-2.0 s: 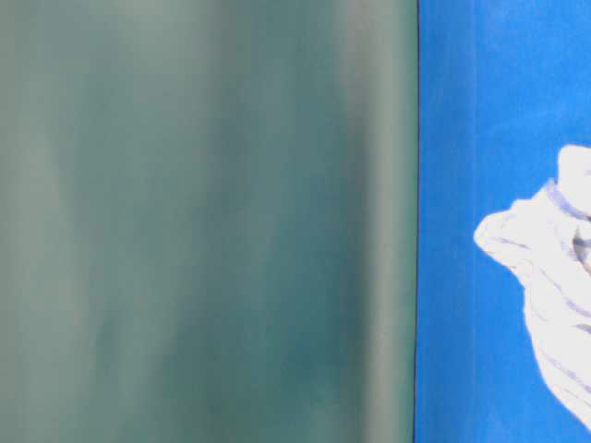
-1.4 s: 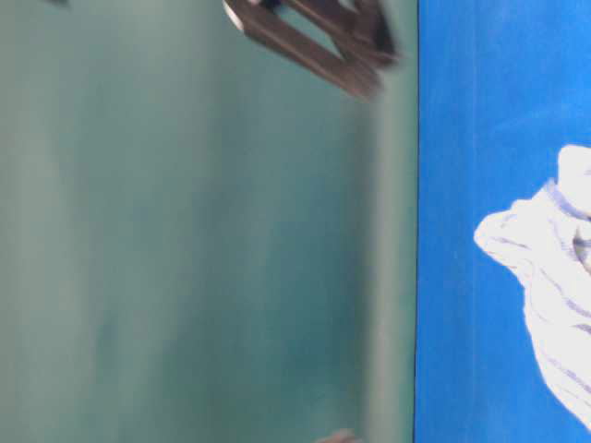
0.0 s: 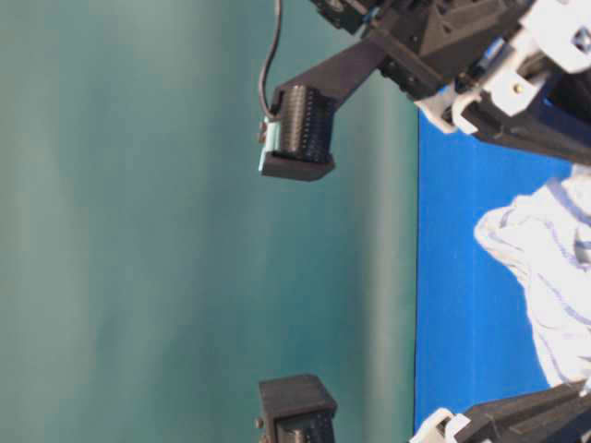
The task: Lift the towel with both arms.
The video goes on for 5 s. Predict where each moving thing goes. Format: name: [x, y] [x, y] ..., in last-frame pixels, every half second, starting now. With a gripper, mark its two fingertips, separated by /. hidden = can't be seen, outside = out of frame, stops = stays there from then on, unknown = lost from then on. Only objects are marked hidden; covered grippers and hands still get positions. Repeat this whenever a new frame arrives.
white towel with blue stripes: [560, 279] [398, 274] [151, 261] [113, 264] [216, 247] [422, 213] [554, 192] [554, 192] [555, 193] [558, 197] [462, 191]
left gripper: [587, 384]/[589, 397] [386, 370]/[389, 379] [113, 366]/[118, 375] [61, 364]/[66, 373] [97, 356]/[103, 372] [197, 346]/[203, 372] [335, 328]/[356, 355] [511, 308]/[546, 329] [588, 313]/[589, 340] [589, 326]/[589, 340] [415, 351]/[416, 359]
right gripper: [589, 164]/[589, 157] [357, 142]/[361, 134] [68, 104]/[75, 96] [26, 105]/[33, 95] [78, 106]/[86, 89] [199, 108]/[209, 80] [372, 108]/[393, 66] [564, 109]/[589, 61] [589, 115]/[589, 87] [589, 113]/[589, 98] [410, 120]/[411, 111]

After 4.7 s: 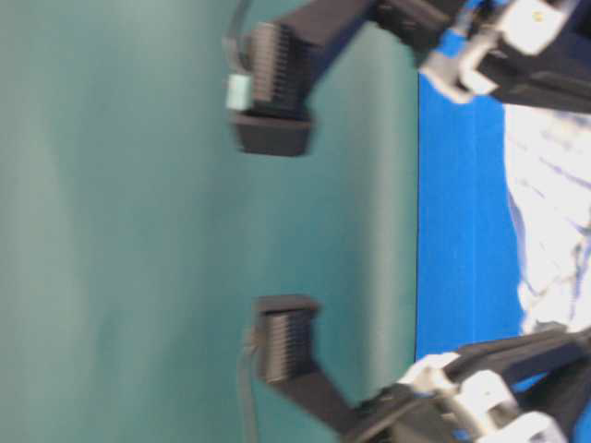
white towel with blue stripes: [559, 198] [387, 186] [275, 177] [392, 182] [509, 188] [556, 258] [556, 258] [556, 255] [556, 251] [554, 248] [501, 254]
left gripper: [589, 332]/[589, 340] [277, 366]/[280, 374] [28, 393]/[33, 401] outside outside [14, 389]/[23, 400] [214, 367]/[225, 396] [357, 361]/[365, 388] [478, 360]/[482, 379] [584, 359]/[585, 372] [446, 378]/[452, 388]
right gripper: [589, 113]/[589, 103] [268, 125]/[271, 116] [11, 135]/[17, 126] outside outside [0, 135]/[6, 125] [227, 115]/[238, 88] [370, 99]/[379, 75] [484, 85]/[488, 69] [589, 73]/[589, 65] [506, 101]/[513, 91]

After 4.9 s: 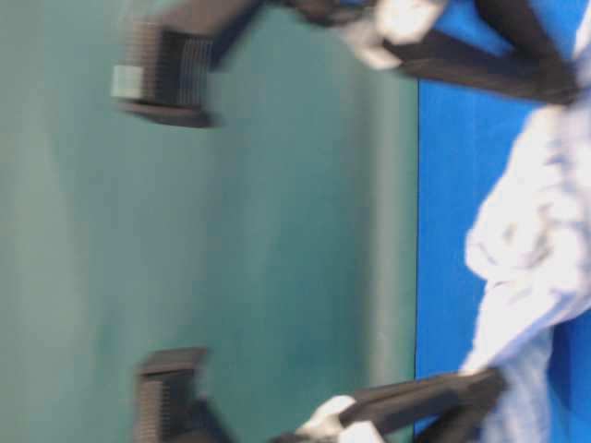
white towel with blue stripes: [536, 263] [350, 216] [185, 200] [144, 208] [218, 213] [425, 210] [549, 208] [549, 208] [549, 208] [548, 210] [501, 238]
left gripper: [499, 374]/[504, 383] [218, 398]/[223, 407] outside outside outside outside [191, 423]/[202, 441] [445, 418]/[466, 441] [589, 415]/[589, 441] [588, 425]/[588, 436] [451, 440]/[459, 441]
right gripper: [569, 99]/[576, 90] [229, 109]/[237, 99] outside outside outside outside [190, 93]/[201, 75] [449, 106]/[465, 79] [589, 121]/[589, 97] [588, 126]/[588, 117] [441, 139]/[448, 129]

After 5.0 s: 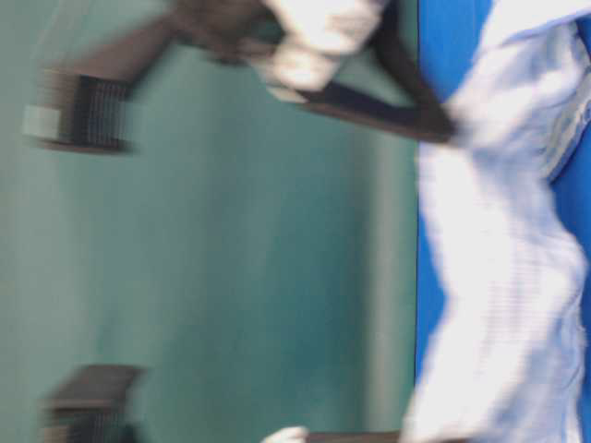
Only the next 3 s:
white towel with blue stripes: [506, 238] [246, 217] [106, 216] [117, 216] [331, 229] [537, 240] [537, 240]
left gripper: [457, 440]/[465, 441] [170, 431]/[175, 440] outside outside outside outside [171, 401]/[179, 413]
right gripper: [448, 139]/[455, 129] [149, 128]/[156, 119] outside outside outside outside [115, 139]/[128, 126]

